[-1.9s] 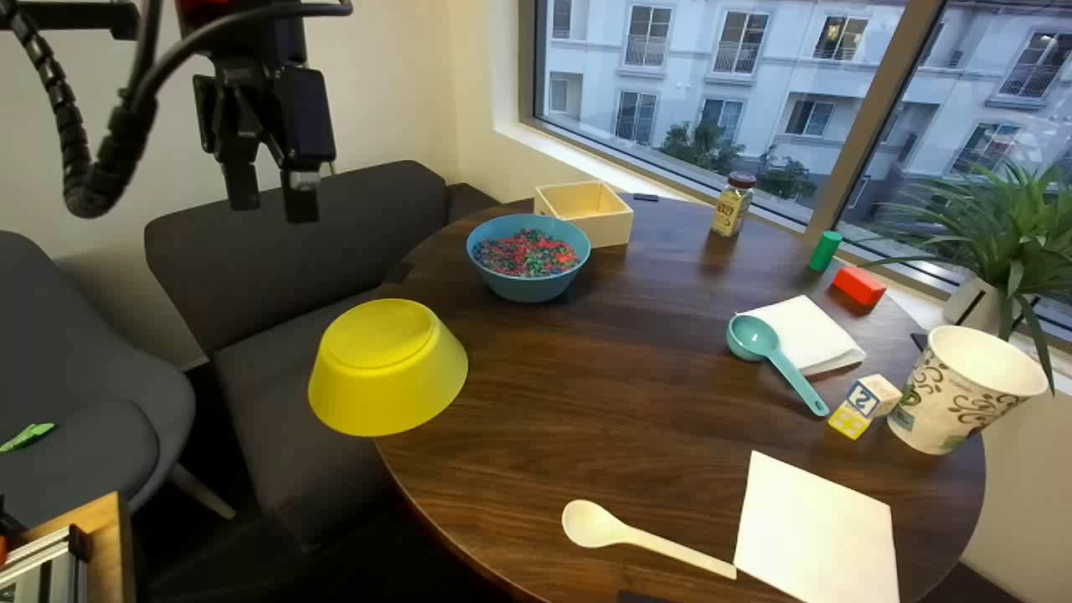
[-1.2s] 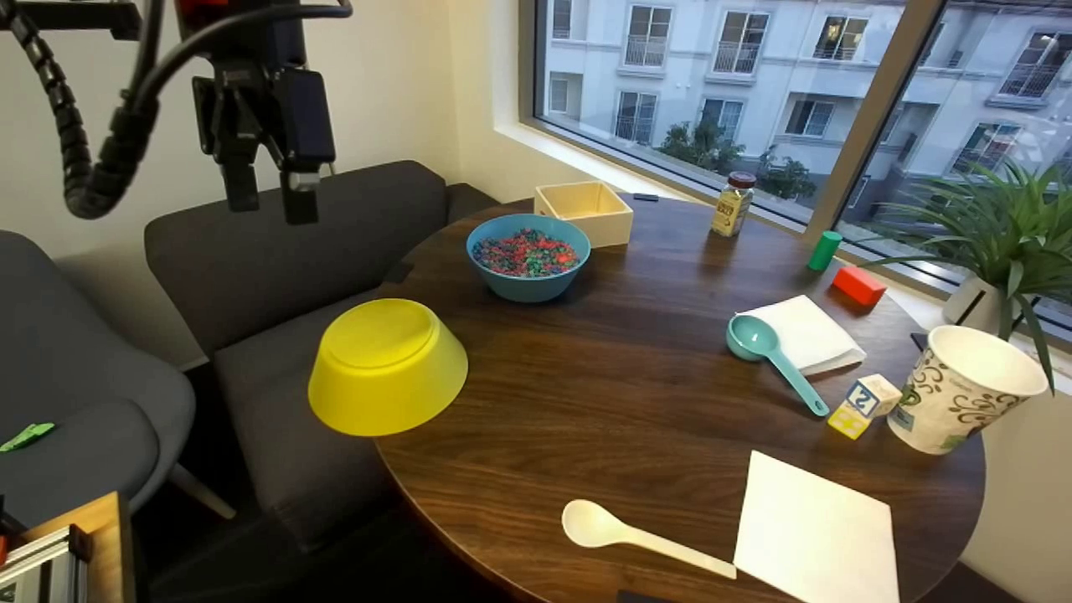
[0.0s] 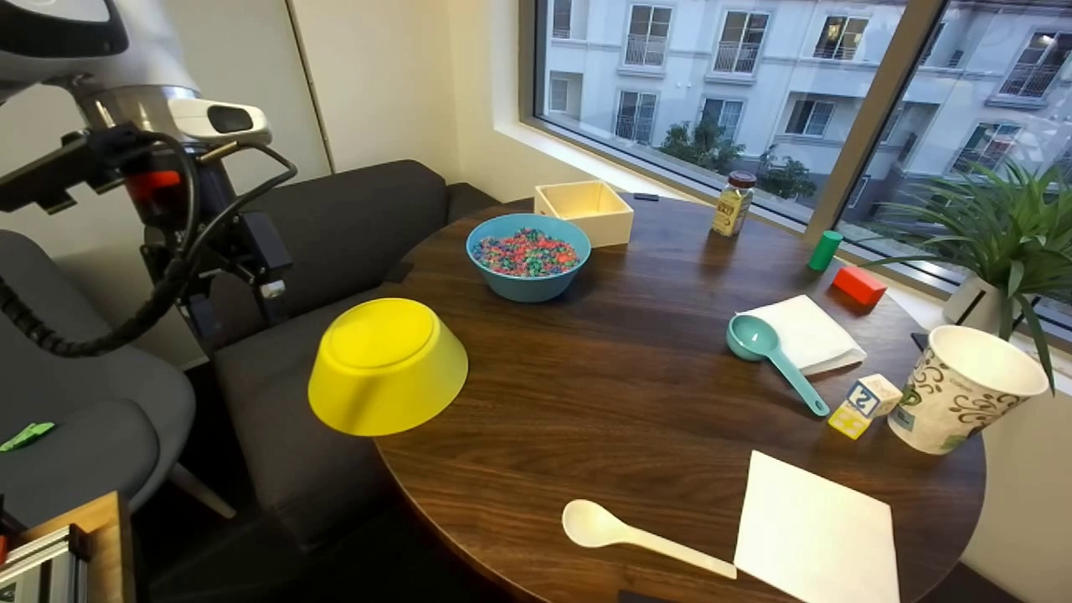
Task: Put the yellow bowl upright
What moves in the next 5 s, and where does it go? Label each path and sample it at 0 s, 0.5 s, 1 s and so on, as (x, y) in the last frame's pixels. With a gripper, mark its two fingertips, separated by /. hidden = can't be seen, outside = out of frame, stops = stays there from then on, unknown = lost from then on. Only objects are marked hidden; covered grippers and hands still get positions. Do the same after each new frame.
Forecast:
gripper: (280, 320)/(219, 334) (279, 326)/(218, 342) (292, 336)/(234, 364) (299, 337)/(247, 381) (292, 350)/(247, 405) (295, 355)/(250, 410) (307, 354)/(266, 412) (315, 352)/(282, 412) (322, 337)/(297, 399) (323, 339)/(301, 399) (330, 335)/(309, 395)

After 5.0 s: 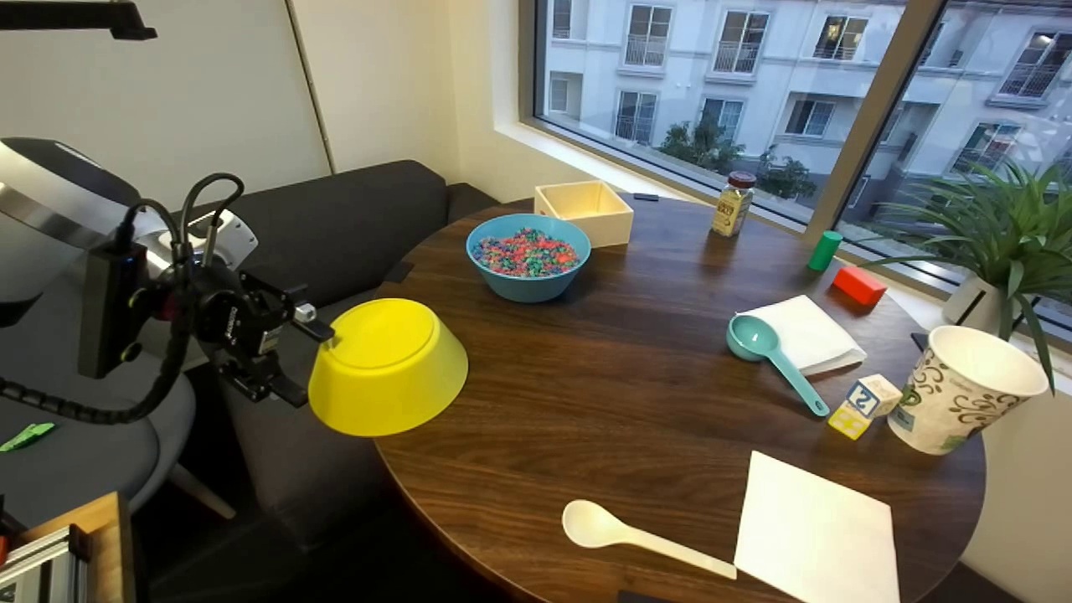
yellow bowl: (387, 367) (389, 367) (393, 362) (395, 360) (395, 360) (395, 359) (395, 354) (395, 350) (401, 348) (415, 345) (426, 343)
gripper: (330, 335)/(309, 395) (338, 339)/(319, 398) (346, 332)/(329, 393) (349, 325)/(333, 388) (354, 317)/(341, 380) (361, 313)/(350, 374) (370, 295)/(368, 336) (372, 289)/(371, 325) (391, 280)/(390, 308) (423, 272)/(422, 288) (452, 282)/(450, 291)

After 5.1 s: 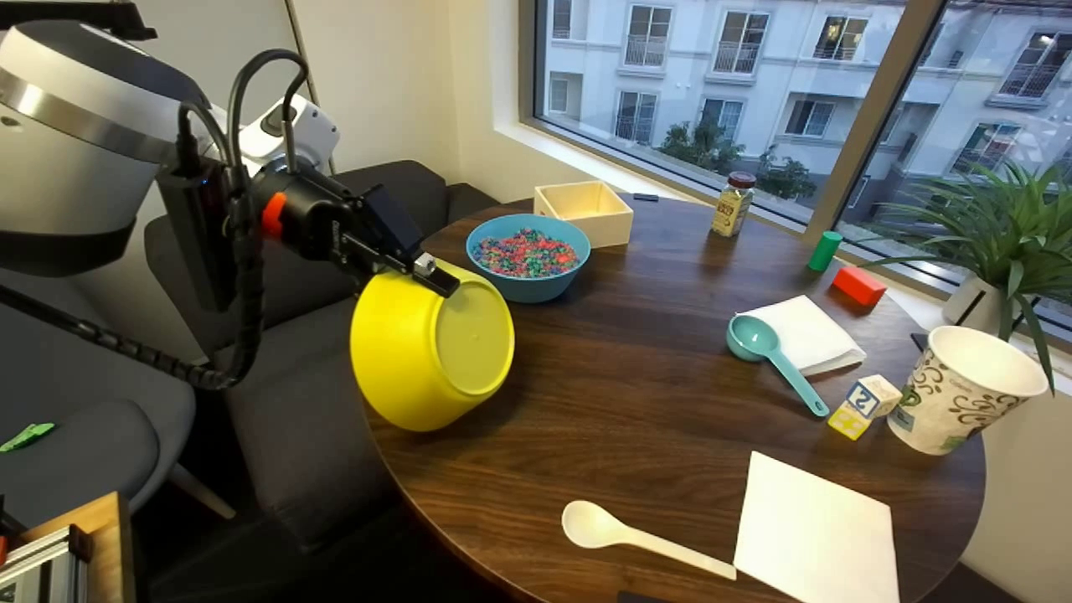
yellow bowl: (429, 343) (432, 344) (432, 348) (448, 360) (478, 372) (523, 362) (539, 358) stops
gripper: (456, 287)/(453, 296) (465, 317)/(462, 322) (464, 337)/(460, 340) (473, 361)/(470, 362) (486, 405)/(486, 399) (513, 406)/(515, 397) (514, 410)/(518, 399) (510, 412)/(515, 401) (501, 413)/(507, 402) (495, 413)/(502, 402) (472, 436)/(505, 382)

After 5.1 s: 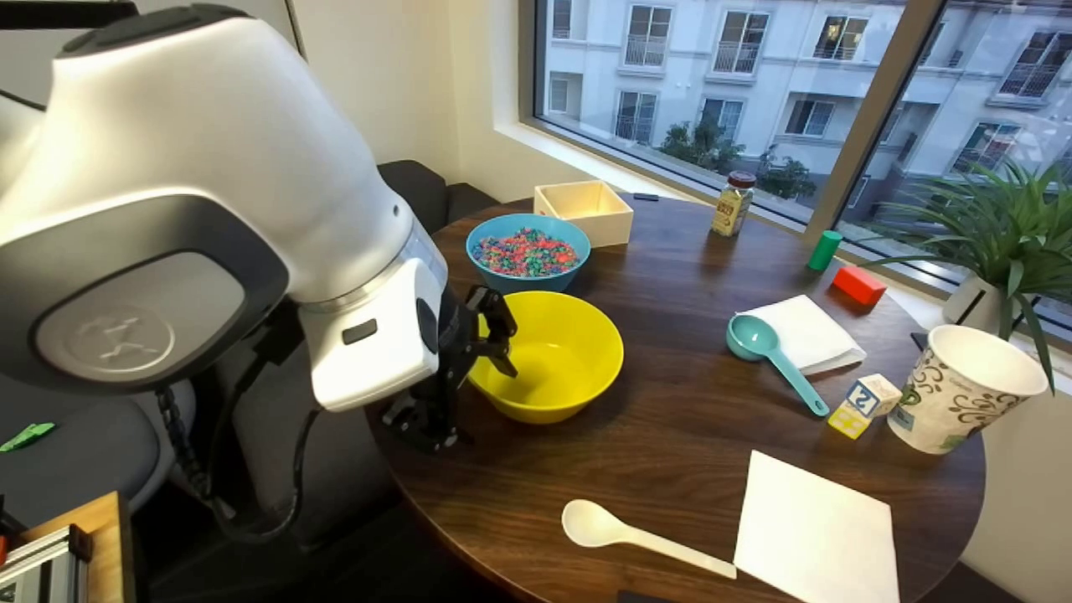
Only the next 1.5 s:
gripper: (469, 438)/(506, 377) (475, 429)/(514, 348) (474, 411)/(501, 334) (498, 347)/(501, 292)

